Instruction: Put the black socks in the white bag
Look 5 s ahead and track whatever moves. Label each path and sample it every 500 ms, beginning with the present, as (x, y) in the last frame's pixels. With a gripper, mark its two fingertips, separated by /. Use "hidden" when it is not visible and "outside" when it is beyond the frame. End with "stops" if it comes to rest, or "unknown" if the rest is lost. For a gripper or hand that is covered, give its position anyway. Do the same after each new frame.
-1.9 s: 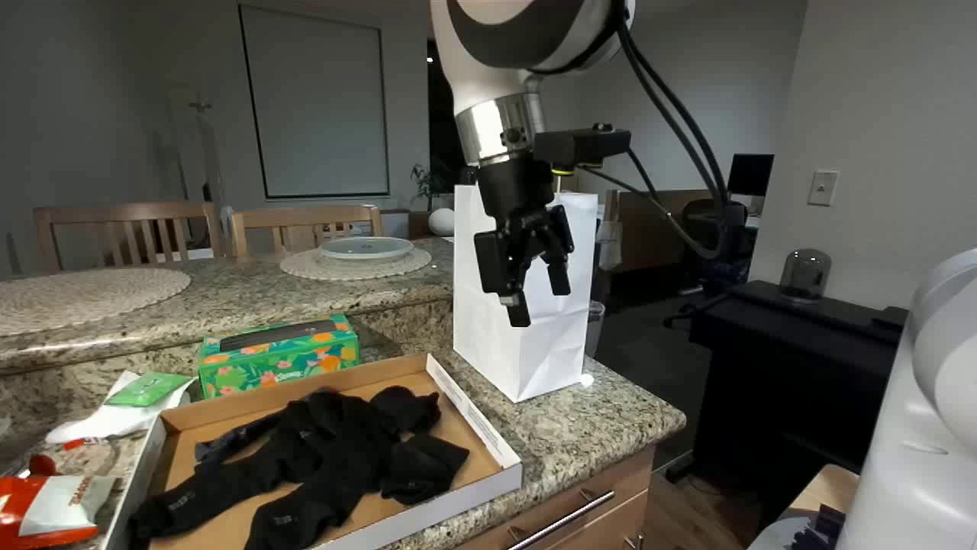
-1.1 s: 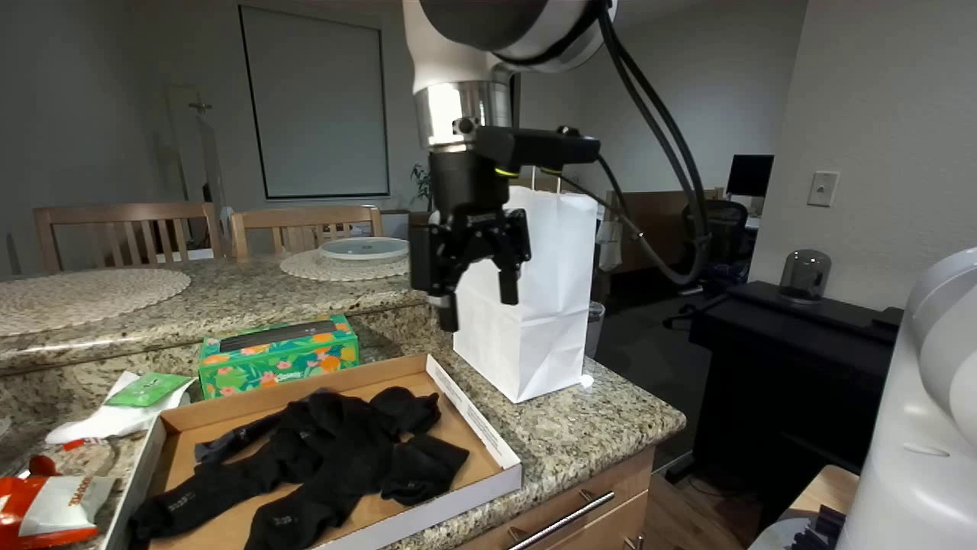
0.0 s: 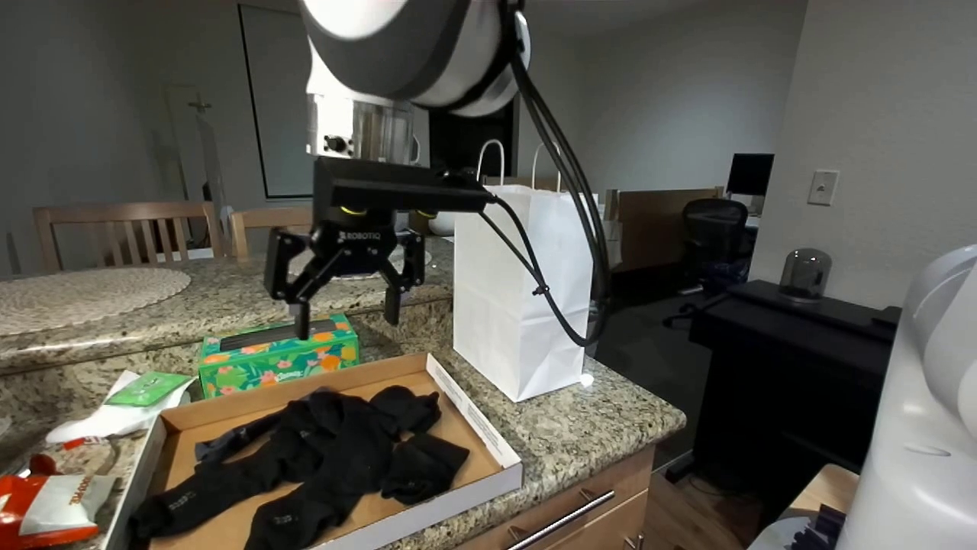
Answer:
black sock: (345, 432) (345, 432) (345, 432) (339, 438) (331, 443) (296, 400) (311, 257) (381, 104) (454, 46) (501, 52) (506, 98)
gripper: (389, 323)/(307, 336) (380, 350)/(311, 364) (358, 397)/(300, 415) (335, 447)/(308, 459) (315, 462)/(306, 465) (300, 397)/(291, 399) (326, 238)/(318, 239) (411, 64)/(404, 63) (491, 1)/outside (527, 37)/(523, 36) (536, 86)/(532, 85)

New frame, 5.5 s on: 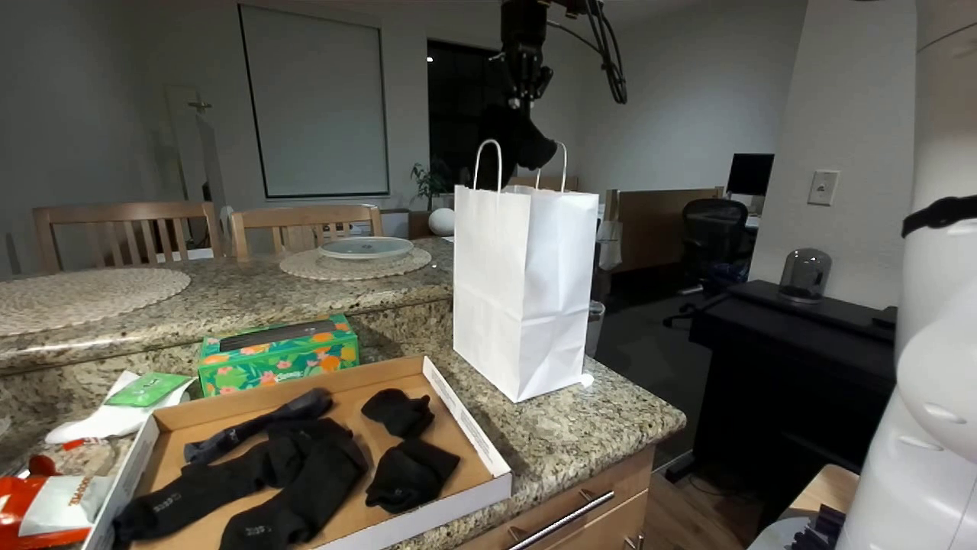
long black sock with logo: (209, 486) (209, 486) (209, 486) (209, 486) (209, 486) (209, 486) (209, 486) (209, 486) (212, 487) (216, 488) (234, 463)
long black sock with logo: (302, 492) (302, 492) (302, 492) (302, 492) (302, 492) (302, 492) (302, 492) (302, 492) (295, 496) (284, 502) (282, 472)
gripper: (524, 125)/(520, 125) (525, 124)/(511, 122) (531, 103)/(499, 99) (480, 61)/(440, 48) (349, 124)/(282, 117) (289, 304)/(209, 318) (290, 411)/(210, 434) (318, 440)/(241, 462) (311, 470)/(258, 488) (294, 476)/(277, 481) (288, 438)/(276, 442)

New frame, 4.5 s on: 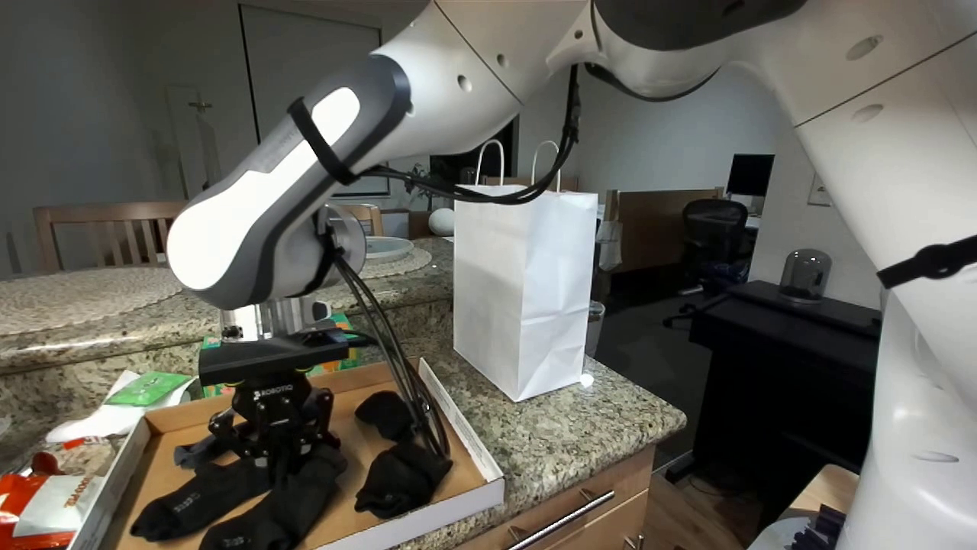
long black sock with logo: (215, 489) (231, 471) (282, 335) (340, 155) (398, 144) (456, 132) (508, 138) hidden hidden hidden hidden
long black sock with logo: (284, 503) (280, 480) (303, 344) (363, 167) (419, 152) (476, 137) (525, 140) hidden hidden hidden hidden
gripper: (295, 476)/(276, 482) (289, 444)/(277, 447) (284, 305)/(271, 307) (359, 112)/(347, 112) (478, 11)/(469, 10) (528, 45)/(521, 44) (522, 96)/(516, 95) (528, 99)/(502, 98) (472, 61)/(424, 52) (333, 100)/(257, 91) (308, 263)/(236, 265)

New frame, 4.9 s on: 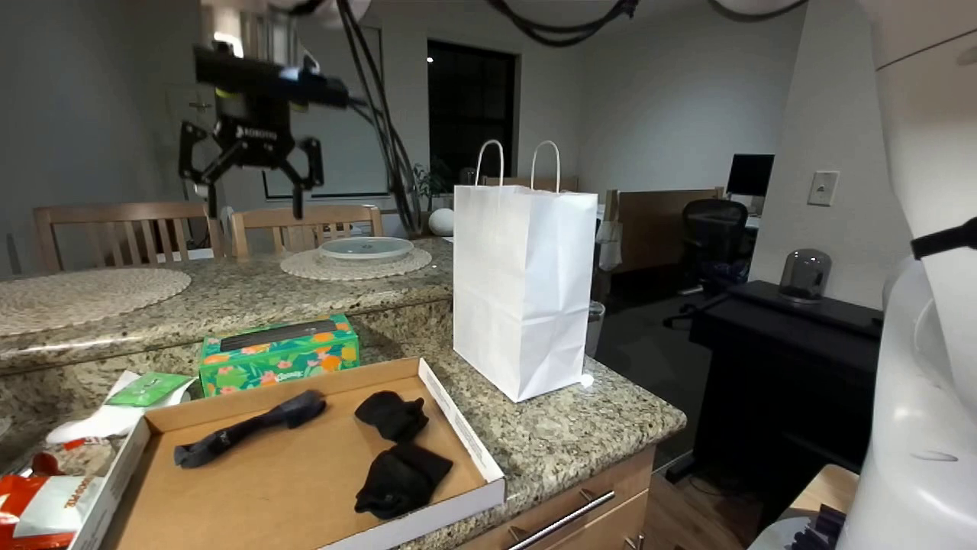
small balled black sock: (392, 416) (392, 416) (392, 416) (396, 416) (403, 417) (414, 321) (427, 189) (481, 49) (539, 70) (528, 126) hidden
gripper: (296, 218)/(219, 218) (361, 347)/(298, 354) (411, 402)/(351, 408) (427, 434)/(377, 440) (417, 435)/(396, 437) (419, 367)/(411, 368) (422, 206)/(415, 206) (485, 58)/(479, 57) (551, 77)/(546, 76) (533, 140)/(521, 139) (509, 89)/(472, 80)

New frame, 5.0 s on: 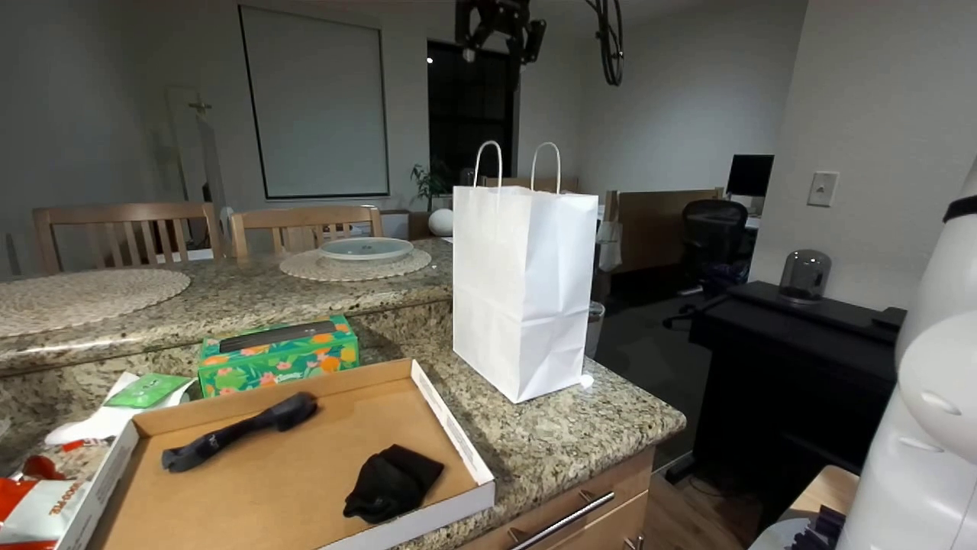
thin dark navy sock: (240, 429) (240, 429) (240, 429) (240, 429) (240, 429) (238, 431) (242, 429) (257, 421) (272, 412) (297, 342) (336, 200)
gripper: (509, 89)/(472, 80) (382, 67)/(308, 45) (285, 227)/(200, 227) (241, 339)/(152, 353) (267, 391)/(192, 407) (279, 427)/(206, 448) (278, 428)/(213, 447) (269, 436)/(239, 445) (272, 432)/(267, 434) (302, 345)/(296, 348) (333, 197)/(328, 198)

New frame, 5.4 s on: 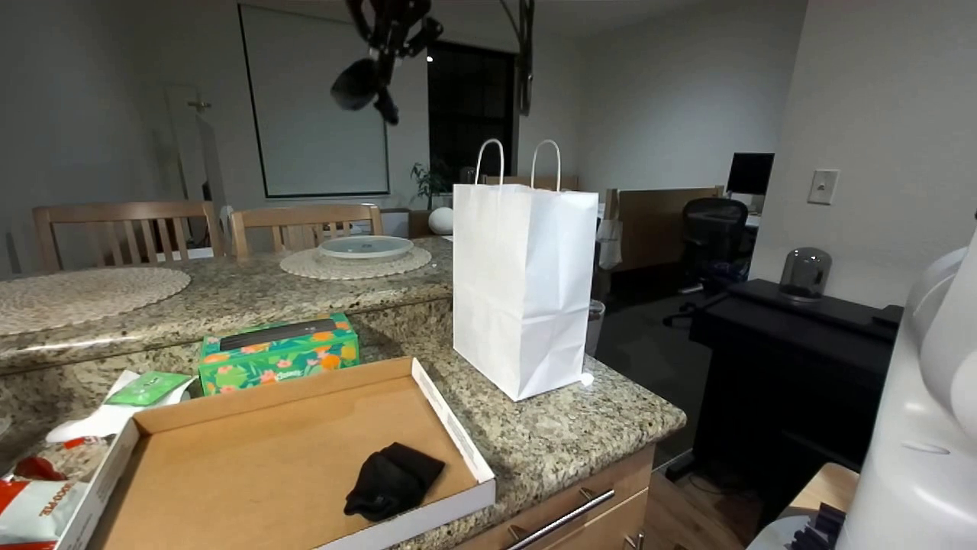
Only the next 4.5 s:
thin dark navy sock: (366, 87) (486, 45) (569, 112) (543, 154) hidden hidden hidden hidden hidden hidden
gripper: (386, 83)/(380, 81) (531, 21)/(526, 19) (581, 106)/(576, 105) (553, 146)/(547, 146) (532, 133)/(502, 129) (462, 72)/(398, 53) (394, 210)/(323, 209) (371, 386)/(298, 401) (376, 428)/(305, 441) (402, 454)/(331, 470)

